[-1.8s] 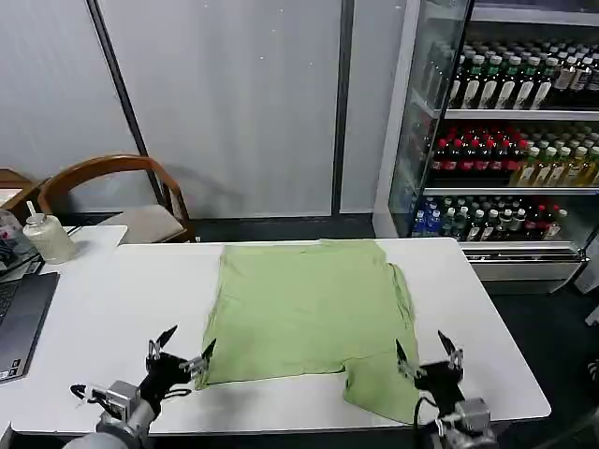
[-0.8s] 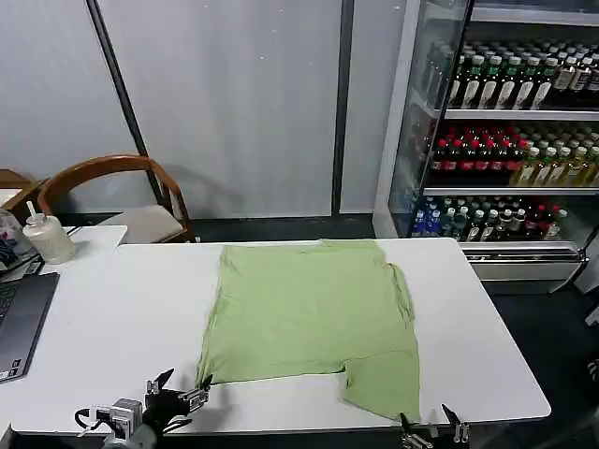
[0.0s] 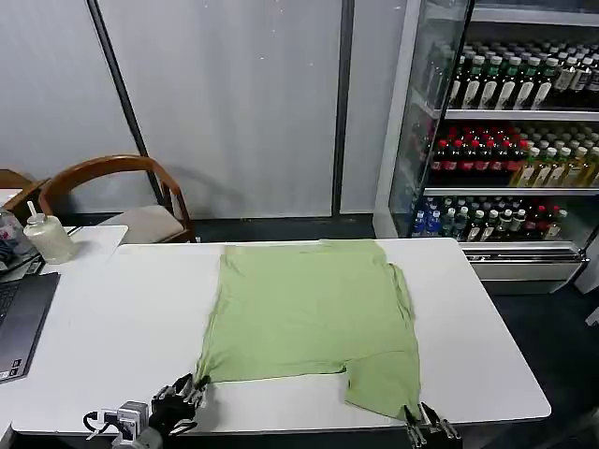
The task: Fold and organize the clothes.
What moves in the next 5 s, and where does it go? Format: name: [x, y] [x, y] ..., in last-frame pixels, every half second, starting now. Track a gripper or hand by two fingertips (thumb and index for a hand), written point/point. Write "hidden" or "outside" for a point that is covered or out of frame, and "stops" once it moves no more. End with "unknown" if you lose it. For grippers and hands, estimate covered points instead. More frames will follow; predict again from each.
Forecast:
light green shirt: [313, 316] [313, 315] [313, 309] [312, 299] [311, 293] [310, 289] stops
robot's left gripper: [197, 376]/[198, 376] [202, 371]/[203, 372] [201, 333]/[202, 333] [211, 311]/[212, 311] [212, 301]/[213, 301] [213, 294]/[214, 294] [216, 290]/[217, 290] [201, 289]/[226, 290] [186, 292]/[213, 295] [204, 314]/[205, 314] [210, 322]/[210, 322]
robot's right gripper: [412, 411]/[412, 411] [410, 391]/[410, 391] [405, 346]/[405, 346] [400, 304]/[400, 304] [394, 288]/[394, 288] [396, 280]/[396, 280] [396, 277]/[396, 277] [387, 277]/[414, 271] [397, 298]/[426, 292] [411, 316]/[411, 316] [407, 324]/[407, 324]

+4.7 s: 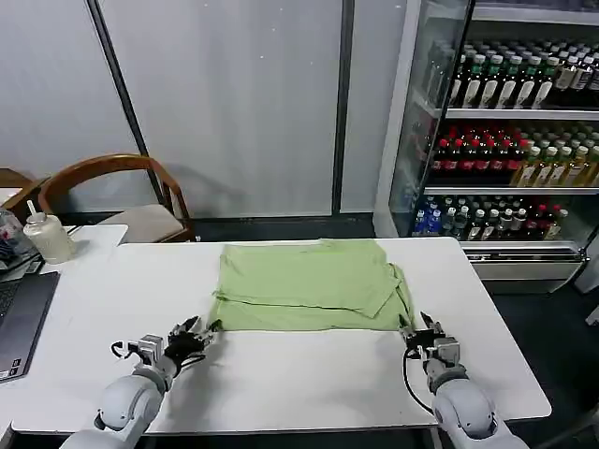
light green shirt: [310, 287] [311, 288] [312, 302] [306, 329] [302, 345] stops
yellow drink bottle: hidden hidden hidden hidden hidden hidden hidden hidden hidden [567, 216] [556, 223]
robot's left gripper: [208, 318]/[208, 318] [212, 325]/[213, 325] [207, 348]/[207, 348] [183, 390]/[188, 391] [161, 388]/[193, 398] [169, 326]/[200, 334] [188, 292]/[215, 297] [190, 284]/[215, 289] [196, 287]/[211, 290] [207, 291]/[208, 291] [211, 291]/[212, 292]
robot's right gripper: [409, 321]/[409, 321] [406, 327]/[406, 327] [410, 347]/[410, 347] [417, 378]/[418, 378] [405, 378]/[440, 366] [385, 310]/[416, 302] [356, 264]/[382, 258] [341, 258]/[366, 256] [341, 257]/[365, 256] [350, 260]/[350, 260] [351, 260]/[351, 260]

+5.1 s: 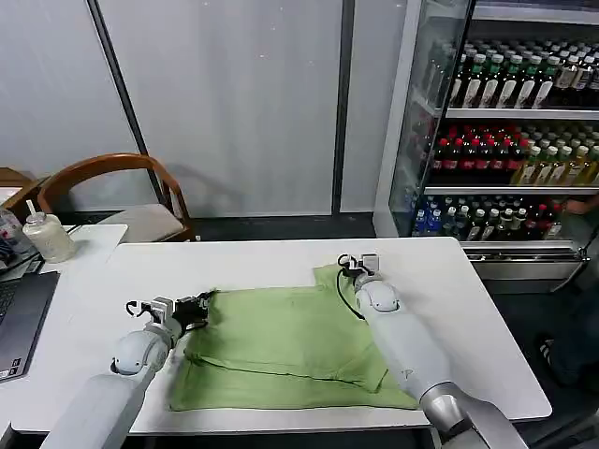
light green shirt: [300, 345] [299, 345] [299, 350] [297, 355] [297, 359] [297, 362] [299, 364] [301, 365] [301, 365] [301, 365] [294, 363]
yellow drink bottle: [554, 224] [556, 224] [578, 228] [563, 222] [558, 222] stops
human hand: [565, 209]/[562, 204] outside [574, 222]/[570, 226] [564, 216]/[560, 222] [563, 215]/[558, 220] [563, 218]/[557, 224] outside outside outside outside outside
robot's left gripper: [212, 291]/[212, 291] [205, 291]/[206, 291] [205, 299]/[205, 299] [197, 309]/[198, 309] [195, 315]/[195, 315] [197, 323]/[197, 323] [196, 329]/[197, 329] [178, 335]/[208, 343] [176, 341]/[208, 344] [196, 358]/[197, 358] [195, 359]/[195, 359]
robot's right gripper: [353, 260]/[353, 260] [356, 259]/[356, 259] [365, 272]/[365, 272] [379, 290]/[379, 290] [387, 306]/[387, 306] [396, 317]/[396, 317] [396, 329]/[396, 329] [386, 340]/[418, 334] [394, 350]/[427, 344] [401, 351]/[435, 345] [400, 352]/[434, 347]

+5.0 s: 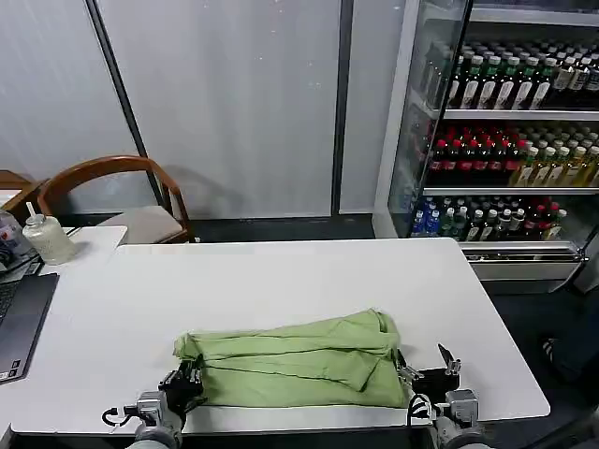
light green shirt: [294, 363] [254, 361] [215, 356] [244, 357] [259, 357] stops
yellow drink bottle: [556, 225] [570, 220] [567, 224] [564, 222] [563, 224] [556, 225] stops
human hand: outside [581, 205]/[577, 200] [582, 210]/[578, 203] [582, 209]/[579, 201] [581, 221]/[582, 210] outside outside outside outside outside outside
robot's left gripper: [195, 359]/[195, 359] [150, 348]/[151, 348] [118, 319]/[119, 319] [213, 326]/[213, 326] [256, 323]/[257, 323] [264, 316]/[295, 321] [278, 308]/[309, 314] [221, 323]/[252, 326] [208, 344]/[222, 344] [213, 349]/[214, 349] [217, 349]/[217, 349]
robot's right gripper: [400, 352]/[434, 347] [395, 349]/[428, 343] [397, 350]/[431, 344] [427, 355]/[464, 350] [438, 362]/[476, 358] [441, 364]/[479, 360] [437, 361]/[476, 357] [422, 350]/[458, 345] [422, 342]/[458, 338] [417, 335]/[453, 330] [418, 331]/[453, 327]

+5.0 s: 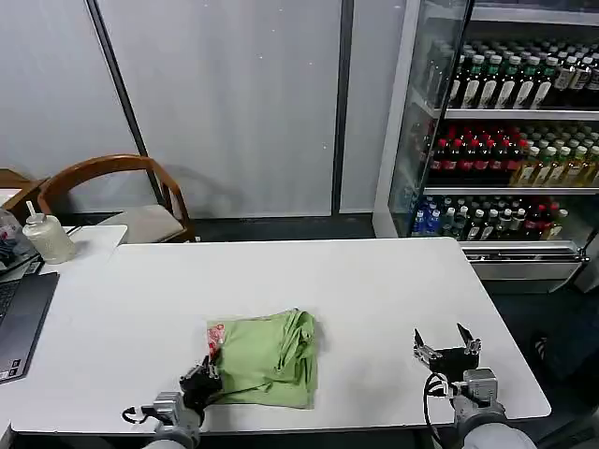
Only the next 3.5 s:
light green shirt: [262, 360] [183, 359] [109, 353] [196, 348] [258, 340] [291, 352] stops
human hand: outside [589, 205]/[585, 198] [574, 213]/[570, 208] outside outside outside outside outside
robot's left gripper: [217, 349]/[217, 349] [140, 331]/[140, 331] [77, 303]/[78, 303] [231, 330]/[232, 330] [296, 304]/[307, 306] [325, 315]/[358, 325] [239, 266]/[271, 275] [157, 263]/[192, 271]
robot's right gripper: [418, 331]/[453, 327] [403, 323]/[438, 319] [396, 316]/[430, 312] [436, 336]/[473, 333] [450, 336]/[487, 333] [452, 306]/[491, 303] [431, 281]/[466, 276] [397, 271]/[430, 266]

